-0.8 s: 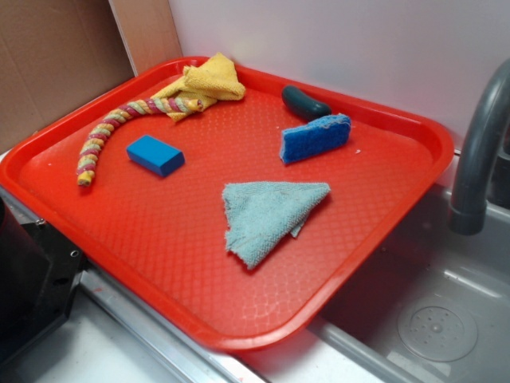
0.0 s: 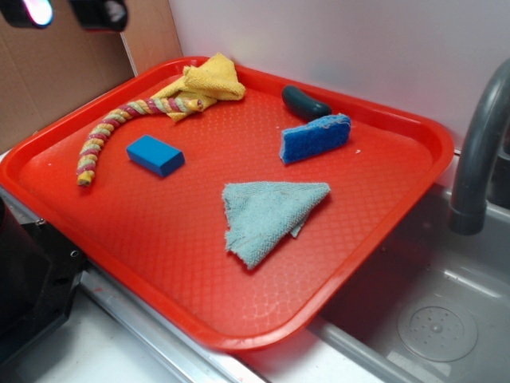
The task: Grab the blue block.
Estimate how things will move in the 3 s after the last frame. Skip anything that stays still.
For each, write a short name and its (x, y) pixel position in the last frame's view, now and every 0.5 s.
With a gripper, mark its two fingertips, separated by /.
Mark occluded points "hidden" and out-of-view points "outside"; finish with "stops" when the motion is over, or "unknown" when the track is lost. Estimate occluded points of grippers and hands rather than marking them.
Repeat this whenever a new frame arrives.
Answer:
blue block: (155, 156) (155, 156) (155, 156) (164, 153) (169, 152) (150, 114) (122, 46)
robot's right gripper: (58, 29)/(117, 31) (88, 111)/(152, 102) (89, 114)/(154, 104) (131, 153)/(189, 140) (153, 166)/(201, 152) (139, 135)/(183, 131) (117, 43)/(166, 48)

